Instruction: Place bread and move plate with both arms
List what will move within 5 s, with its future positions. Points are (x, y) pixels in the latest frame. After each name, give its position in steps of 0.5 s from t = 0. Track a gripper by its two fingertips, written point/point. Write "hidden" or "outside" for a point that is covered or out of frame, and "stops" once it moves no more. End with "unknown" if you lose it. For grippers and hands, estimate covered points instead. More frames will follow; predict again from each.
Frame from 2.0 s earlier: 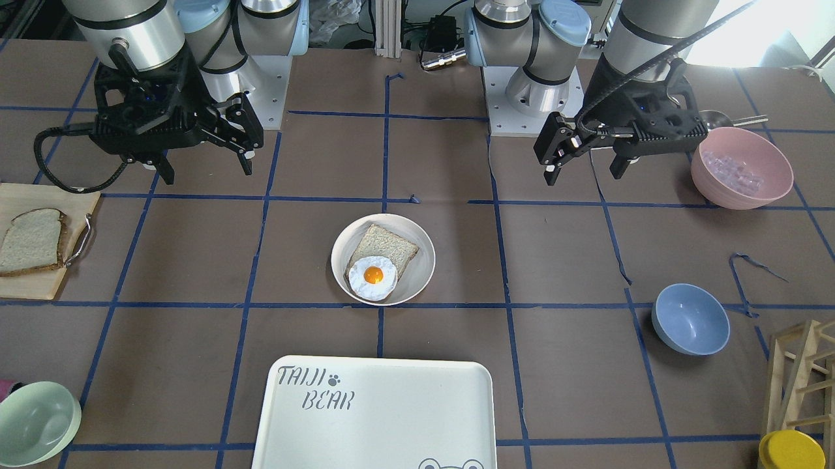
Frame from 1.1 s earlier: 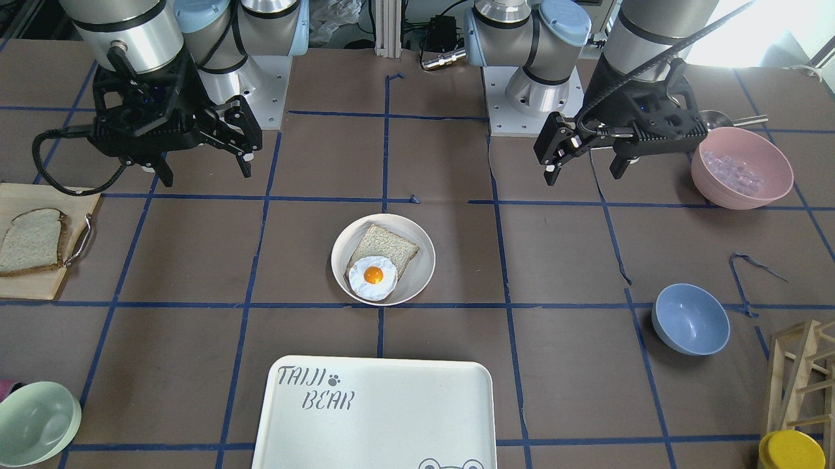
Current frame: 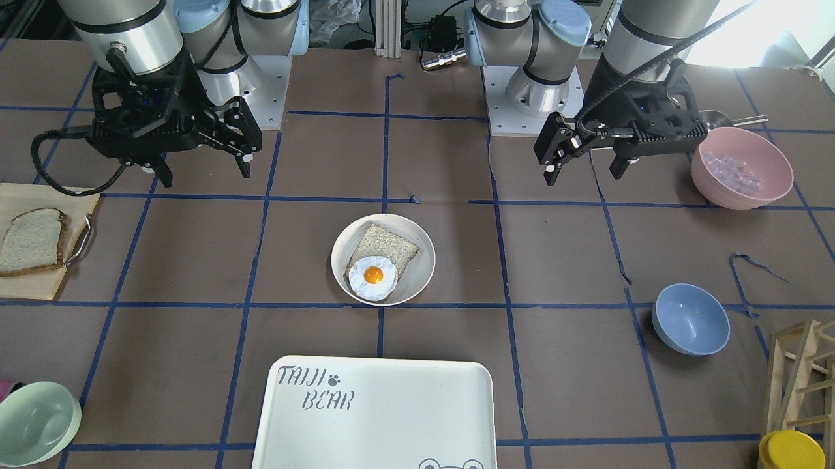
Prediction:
robot's right gripper: (247, 175)/(177, 182) (247, 175)/(178, 183) (201, 187)/(132, 192) (82, 198)/(15, 203) (19, 225)/outside (16, 244)/outside (27, 248)/outside (21, 249)/(9, 252) (17, 251)/(17, 251) (16, 251)/(16, 251) (5, 250)/(4, 250)

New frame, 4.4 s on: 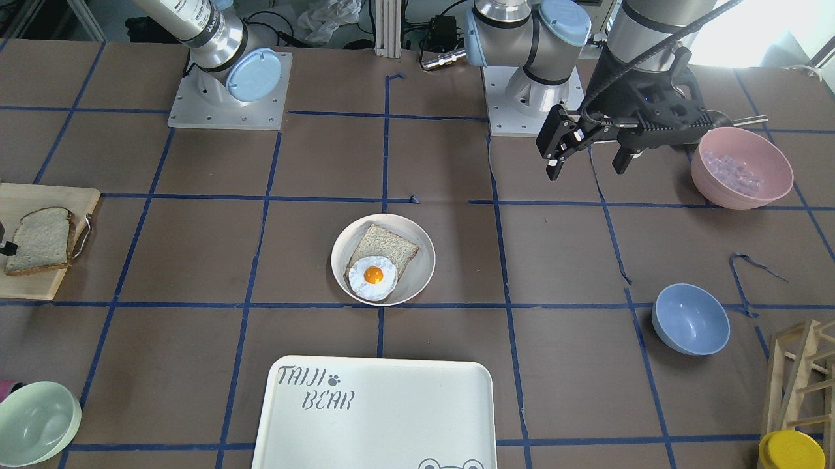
bread slice with brown crust: (39, 241) (31, 239) (23, 238) (90, 237) (185, 237) (281, 237) (343, 247) (379, 252) (386, 250) (390, 249) (385, 254)
robot's left gripper: (611, 170)/(551, 177) (611, 170)/(551, 177) (612, 171)/(552, 178) (613, 170)/(553, 176) (615, 167)/(555, 174) (616, 167)/(555, 174) (611, 171)/(552, 178) (596, 177)/(538, 183) (583, 196)/(529, 204) (557, 202)/(515, 222) (518, 212)/(487, 237)
robot's right gripper: (17, 251)/(16, 251) (7, 250)/(6, 250) outside outside (62, 241)/(61, 241) (240, 238)/(239, 238) (337, 233)/(337, 233) (363, 238)/(363, 238) (370, 234)/(370, 234) (374, 237)/(373, 237) (371, 241)/(364, 241)

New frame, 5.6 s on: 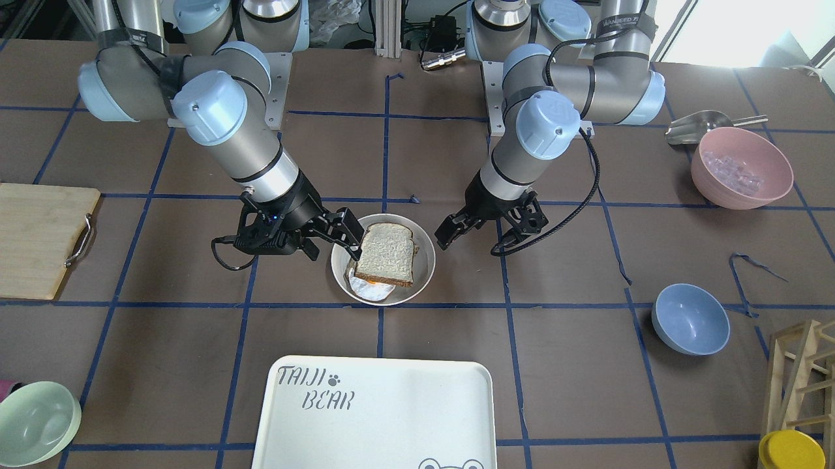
bread slice with brown crust: (385, 254) (385, 254) (385, 254) (389, 261) (394, 271) (388, 317) (385, 370) (390, 428) (390, 436) stops
round white plate: (384, 259) (384, 259) (384, 259) (386, 266) (390, 276) (383, 326) (379, 379) (384, 434) (385, 442) stops
pale bread slice: (382, 254) (382, 254) (382, 254) (385, 262) (389, 272) (381, 321) (377, 374) (382, 430) (384, 436) stops
fried egg: (373, 278) (373, 278) (373, 278) (379, 287) (388, 300) (381, 354) (377, 392) hidden hidden hidden hidden
robot's left gripper: (475, 226)/(444, 245) (455, 240)/(425, 256) (444, 245)/(421, 257) (434, 251)/(429, 253) (433, 257)/(431, 258) (428, 284)/(426, 284) (428, 350)/(426, 351) (433, 399)/(432, 400) (435, 403)/(432, 405) (452, 371)/(430, 387) (489, 267)/(458, 281)
robot's right gripper: (357, 255)/(320, 255) (302, 248)/(248, 253) (250, 178)/(180, 185) (240, 145)/(170, 151) (243, 154)/(174, 159) (248, 155)/(179, 161) stops

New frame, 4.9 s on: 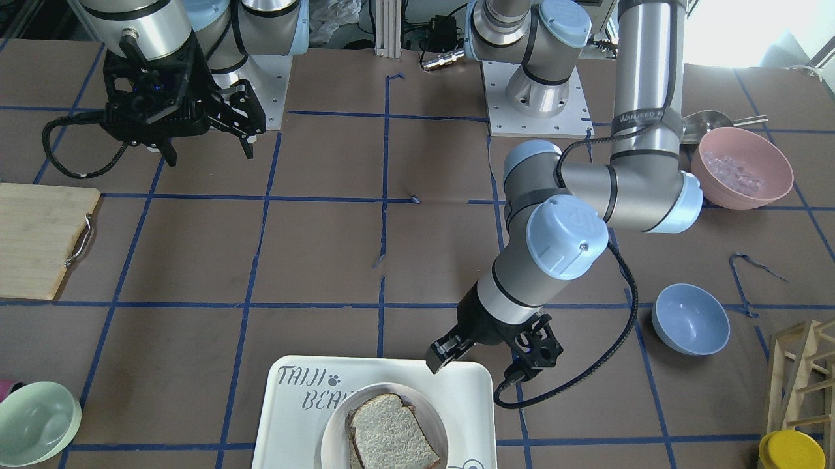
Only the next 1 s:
robot's left gripper: (473, 300)/(446, 316) (535, 188)/(487, 195) (590, 168)/(533, 161)

